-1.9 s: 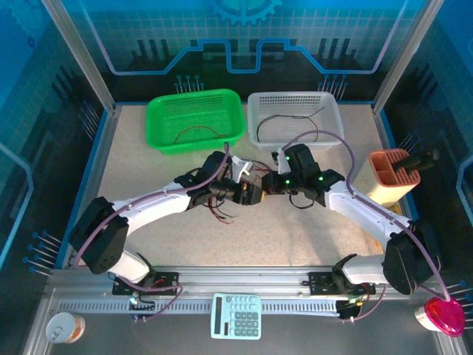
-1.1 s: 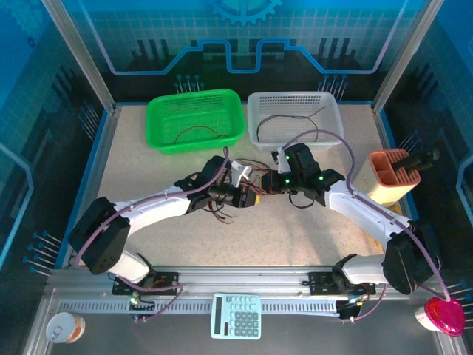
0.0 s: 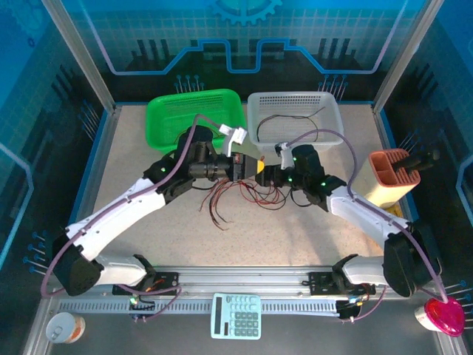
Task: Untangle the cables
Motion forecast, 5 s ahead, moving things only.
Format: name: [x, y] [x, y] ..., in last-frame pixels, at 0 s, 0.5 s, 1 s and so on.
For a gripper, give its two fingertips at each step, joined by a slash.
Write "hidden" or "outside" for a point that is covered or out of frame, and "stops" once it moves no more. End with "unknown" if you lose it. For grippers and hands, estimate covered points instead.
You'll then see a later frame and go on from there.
red cable: [235, 180] [239, 160] [243, 141] [206, 108] [191, 101] [195, 114] [198, 127] [201, 135] stops
robot's left gripper: [263, 166]/[263, 166] [261, 151]/[262, 151] [252, 122]/[253, 122] [212, 79]/[212, 79] [204, 66]/[205, 66] [214, 75]/[215, 75] [180, 110]/[190, 104] [167, 109]/[185, 101] [173, 146]/[191, 139] [183, 159]/[199, 156] [195, 152]/[196, 152]
robot's right gripper: [256, 172]/[271, 170] [252, 177]/[260, 177] [253, 186]/[264, 186] [250, 179]/[266, 178] [252, 169]/[269, 168] [257, 172]/[274, 170] [258, 173]/[276, 171] [261, 173]/[279, 171] [261, 174]/[280, 173] [260, 175]/[280, 173] [260, 171]/[283, 169]

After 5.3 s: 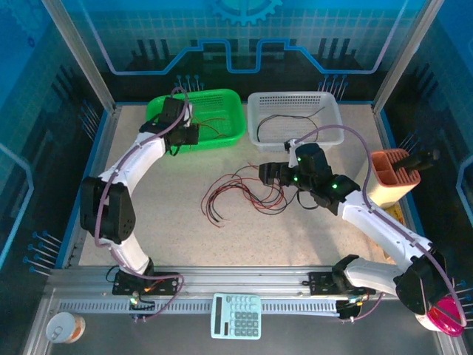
black cable: [250, 201] [250, 201] [250, 201] [250, 201] [250, 201] [250, 201] [250, 201] [249, 197] [245, 186] [242, 178] [246, 159]
black cable: [246, 190] [246, 190] [246, 190] [246, 190] [246, 190] [246, 190] [246, 190] [247, 190] [248, 191] [249, 192] [256, 192]
robot's left gripper: [191, 135]/[192, 135] [185, 114]/[185, 114] [173, 127]/[191, 133] [181, 113]/[204, 113] [203, 149]/[225, 145] [213, 158]/[233, 154] [212, 158]/[233, 154] [212, 155]/[233, 154] [238, 161]/[257, 169] [254, 161]/[265, 167] [255, 171]/[261, 174]
robot's right gripper: [262, 168]/[287, 167] [266, 170]/[291, 167] [272, 174]/[297, 172] [286, 176]/[311, 179] [299, 185]/[313, 191] [299, 184]/[308, 188] [296, 188]/[302, 189] [294, 181]/[295, 181] [272, 140]/[272, 140] [258, 134]/[258, 134] [260, 114]/[261, 114]

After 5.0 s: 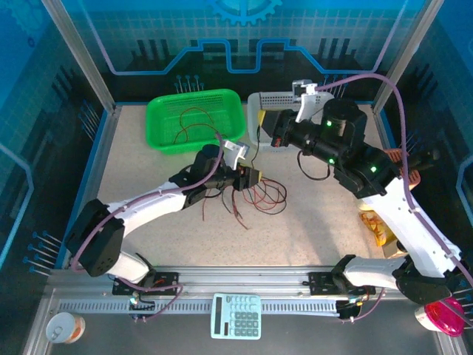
black cable: [246, 159] [257, 141] [285, 112] [305, 85] [295, 69] [281, 86] [278, 121] [288, 129] stops
red cable: [242, 195] [247, 203] [245, 205] stops
robot's left gripper: [255, 171]/[261, 174] [254, 181]/[257, 182] [250, 188]/[254, 189] [246, 190]/[255, 193] [243, 167]/[260, 174] [235, 163]/[253, 169] [233, 163]/[252, 169] [231, 161]/[250, 167] [229, 162]/[249, 167] [201, 174]/[223, 172] [170, 173]/[193, 163]
robot's right gripper: [260, 113]/[261, 113] [276, 90]/[276, 90] [319, 54]/[319, 54] [340, 29]/[340, 29] [327, 1]/[328, 1] [295, 29]/[295, 29] [287, 94]/[287, 94] [301, 118]/[311, 121] [295, 100]/[317, 109] [260, 143]/[276, 144] [232, 221]/[240, 216]

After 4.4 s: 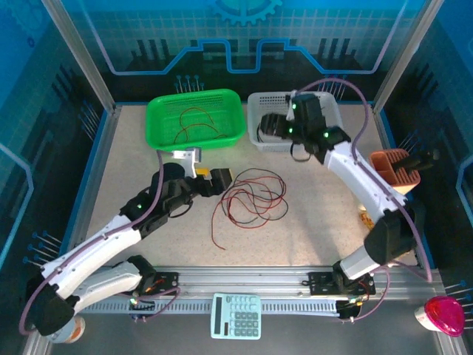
red cable: [243, 207] [243, 207] [243, 207] [243, 207] [243, 207] [246, 197] [250, 186] [251, 183] [250, 181] [244, 170] [226, 135]
robot's left gripper: [209, 171]/[230, 171] [175, 175]/[198, 167] [162, 166]/[183, 154] [156, 163]/[175, 150] [156, 162]/[175, 149] [167, 156]/[184, 146] [206, 153]/[219, 156] [214, 144]/[229, 160] [222, 141]/[235, 157] [229, 141]/[239, 151] [229, 161]/[238, 167]
robot's right gripper: [265, 122]/[285, 125] [236, 209]/[245, 204] [222, 243]/[228, 236] [221, 253]/[226, 245] [224, 250]/[224, 250] [221, 201]/[221, 201] [234, 156]/[234, 155] [239, 153]/[239, 153] [240, 156]/[241, 155] [239, 131]/[239, 131] [232, 85]/[233, 85]

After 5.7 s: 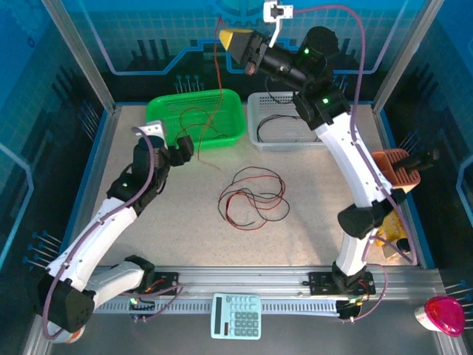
red cable: [213, 102] [243, 63] [216, 96] [198, 120] [200, 126] stops
robot's left gripper: [161, 143]/[186, 139] [149, 142]/[174, 134] [152, 142]/[176, 134] [151, 145]/[175, 136] [151, 144]/[175, 136] [151, 145]/[175, 136] [151, 145]/[175, 136] [149, 146]/[173, 137] [148, 146]/[173, 136] [159, 147]/[183, 140] [165, 154]/[188, 147]
robot's right gripper: [222, 35]/[222, 35] [225, 20]/[226, 20] [194, 51]/[194, 51] [170, 86]/[170, 86] [197, 111]/[197, 112] [208, 116]/[209, 116] [202, 125]/[216, 126] [190, 122]/[208, 121] [186, 96]/[204, 94] [216, 131]/[236, 127] [231, 200]/[244, 194]

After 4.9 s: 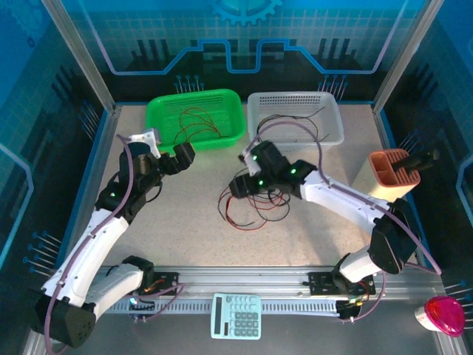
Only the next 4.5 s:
black cable: [253, 203] [253, 203] [253, 203] [253, 201] [252, 199] [251, 197] [257, 179] [260, 170] [262, 146] [264, 112]
robot's left gripper: [165, 154]/[189, 147] [157, 159]/[181, 148] [154, 163]/[177, 151] [154, 164]/[176, 151] [154, 164]/[176, 151] [158, 163]/[180, 151] [193, 163]/[212, 158] [232, 161]/[249, 163] [257, 166]/[268, 169] [256, 164]/[269, 168]
robot's right gripper: [233, 188]/[248, 182] [221, 216]/[227, 211] [217, 215]/[223, 211] [220, 218]/[224, 215] [222, 215]/[222, 214] [219, 196]/[219, 196] [234, 159]/[234, 159] [240, 145]/[240, 145] [244, 116]/[244, 116] [257, 67]/[257, 66]

